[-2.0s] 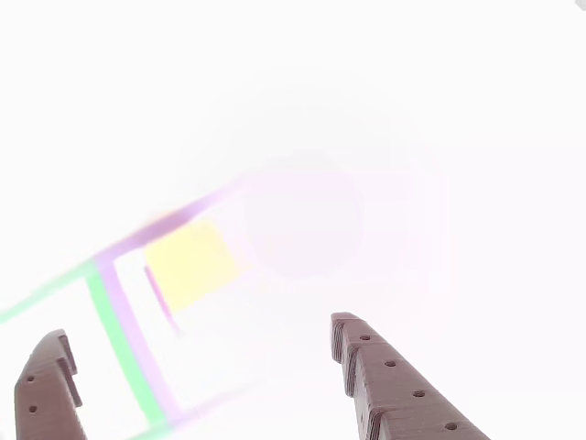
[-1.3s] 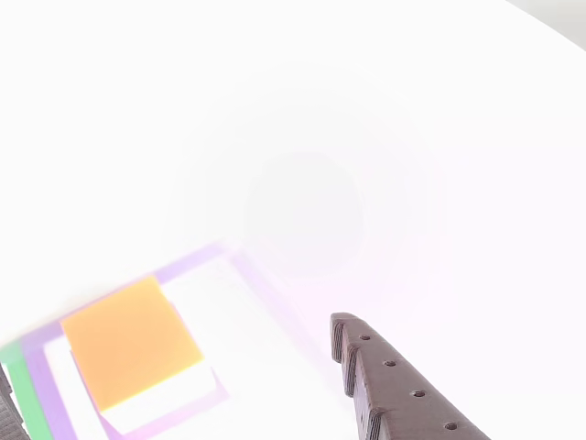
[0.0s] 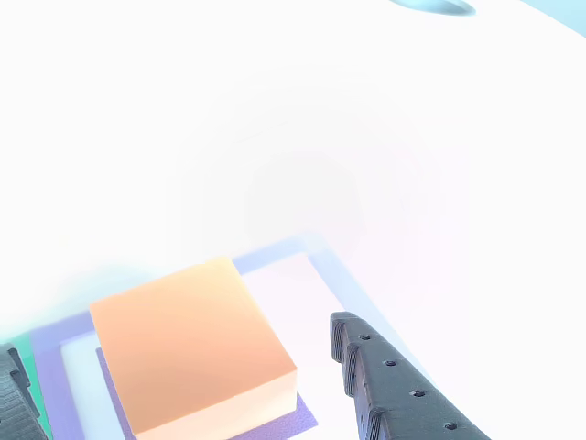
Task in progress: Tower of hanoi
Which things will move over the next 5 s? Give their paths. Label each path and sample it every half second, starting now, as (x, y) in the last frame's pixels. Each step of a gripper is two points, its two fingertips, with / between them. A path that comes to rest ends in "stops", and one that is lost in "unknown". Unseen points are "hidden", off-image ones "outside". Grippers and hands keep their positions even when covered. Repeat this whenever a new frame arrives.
orange cube: (196, 353) (223, 341) (226, 343) (250, 328) stops
green cube: hidden hidden hidden hidden hidden hidden hidden (18, 337) (3, 344) hidden hidden
robot gripper: (10, 345)/(337, 314) (63, 330)/(337, 314) (121, 319)/(337, 314) (156, 315)/(340, 314) stops

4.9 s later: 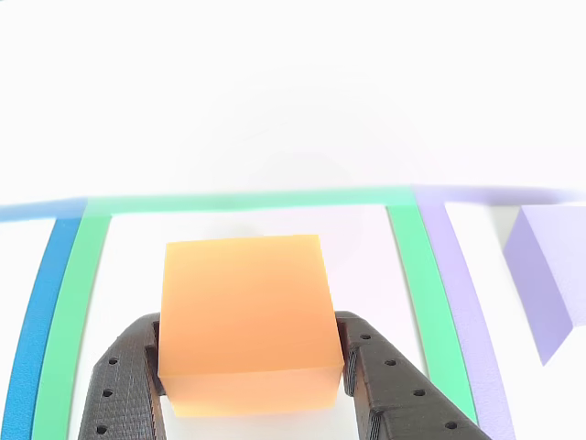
orange cube: (250, 327) (248, 331) (263, 335) (305, 325) (362, 266) (418, 266) (466, 328) (514, 390) (539, 409) (557, 417) (576, 426)
small blue cube: hidden hidden hidden (98, 310) (167, 243) (213, 224) (213, 266) (214, 308) (225, 324) (238, 334) (251, 344)
green cube: hidden hidden hidden (112, 316) (175, 249) (218, 233) (220, 281) (222, 330) (232, 354) (244, 372) (257, 390)
robot gripper: (156, 315)/(340, 313) (136, 318)/(338, 313) (147, 320)/(336, 314) (245, 319)/(336, 315) (286, 320)/(336, 316) (237, 322)/(336, 316) (154, 327)/(336, 315) (71, 331)/(336, 315) (52, 332)/(336, 314) (50, 333)/(336, 314) (47, 334)/(336, 314)

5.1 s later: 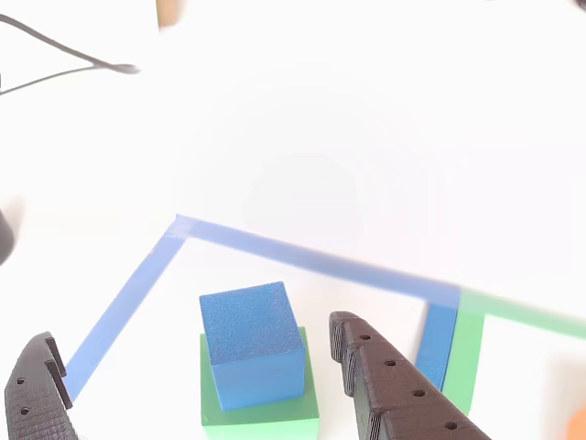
orange cube: (580, 427) hidden hidden hidden hidden hidden (349, 290) (283, 286) (174, 280) (77, 394) (41, 433)
small blue cube: (254, 346) (261, 360) (283, 359) (290, 351) stops
green cube: (259, 394) (267, 409) (287, 407) (301, 402) (290, 385) (239, 340) (187, 295) (112, 298) (23, 335) hidden hidden
robot gripper: (47, 334)/(336, 313) (63, 330)/(336, 313) (138, 320)/(337, 313) (214, 314)/(339, 313) (233, 315)/(340, 314) stops

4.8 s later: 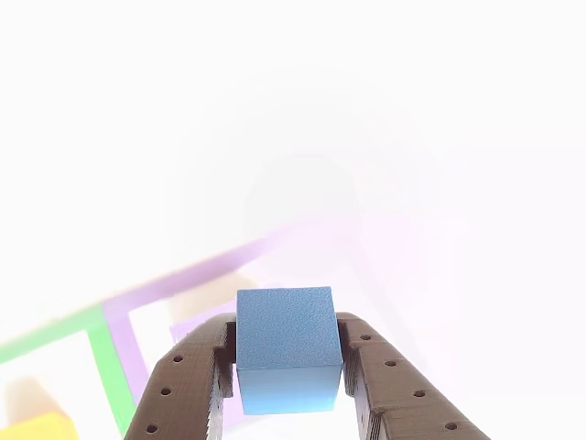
orange cube: (41, 433) hidden (8, 435) (11, 429) (10, 434) hidden (268, 256) (413, 259) (539, 290) (552, 348) (551, 375)
small blue cube: (288, 350) (288, 350) (288, 350) (287, 350) (287, 378) (311, 364) (403, 216) hidden hidden hidden hidden
green cube: hidden hidden hidden hidden hidden hidden (87, 277) (215, 216) (322, 196) (286, 263) (229, 301)
robot gripper: (233, 314)/(340, 314) (233, 314)/(340, 314) (233, 314)/(340, 314) (232, 314)/(340, 313) (179, 315)/(336, 314) (230, 316)/(336, 315) (285, 319)/(336, 315) (275, 318)/(336, 315) (225, 317)/(336, 315) (118, 328)/(336, 315) (47, 343)/(336, 314)

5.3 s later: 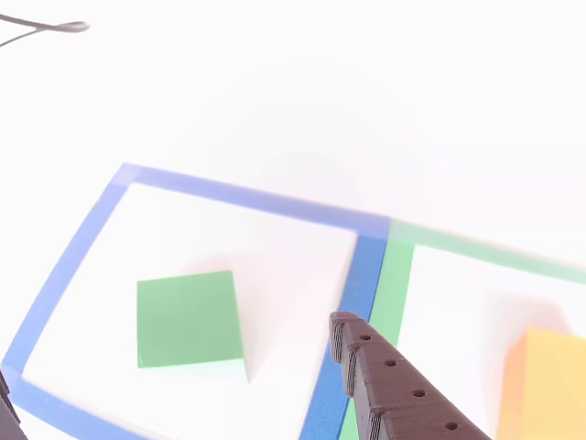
orange cube: (551, 392) (575, 410) hidden hidden hidden hidden (448, 332) (343, 208) (284, 217) (241, 328) (248, 385)
small blue cube: hidden hidden hidden hidden hidden hidden hidden (504, 211) (465, 197) (485, 283) (532, 331)
green cube: (191, 326) (208, 345) (240, 353) (252, 354) (262, 354) (266, 354) stops
robot gripper: (0, 354)/(336, 313) (0, 354)/(336, 313) (6, 347)/(336, 313) (74, 334)/(337, 314) (152, 321)/(338, 314) (194, 315)/(339, 314) stops

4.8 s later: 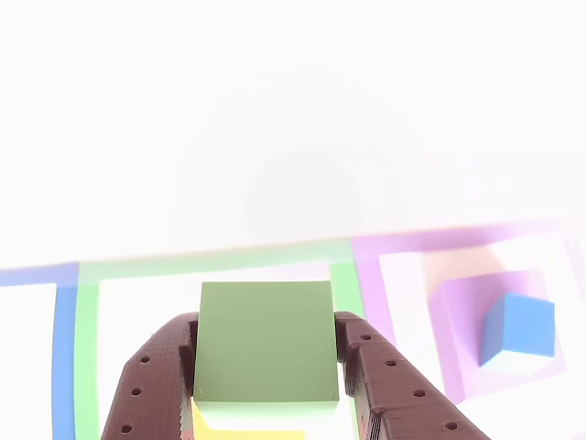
orange cube: (244, 383) (252, 387) (258, 387) (268, 389) (266, 388) (263, 395) (249, 392) (195, 330) (141, 267) (60, 335) (16, 430)
small blue cube: (518, 335) (548, 326) (564, 317) (575, 311) (576, 305) (570, 317) (519, 321) (403, 257) (288, 193) (198, 241) (205, 356)
green cube: (266, 354) (266, 354) (266, 354) (266, 354) (262, 357) (264, 378) (252, 381) (193, 326) (134, 271) (50, 342) (6, 433)
robot gripper: (194, 314)/(339, 314) (194, 314)/(339, 314) (194, 314)/(339, 314) (194, 314)/(339, 314) (186, 314)/(338, 314) (155, 316)/(336, 314) (139, 318)/(336, 315) (162, 317)/(336, 315) (186, 316)/(336, 316) (101, 323)/(336, 315) (97, 323)/(336, 315)

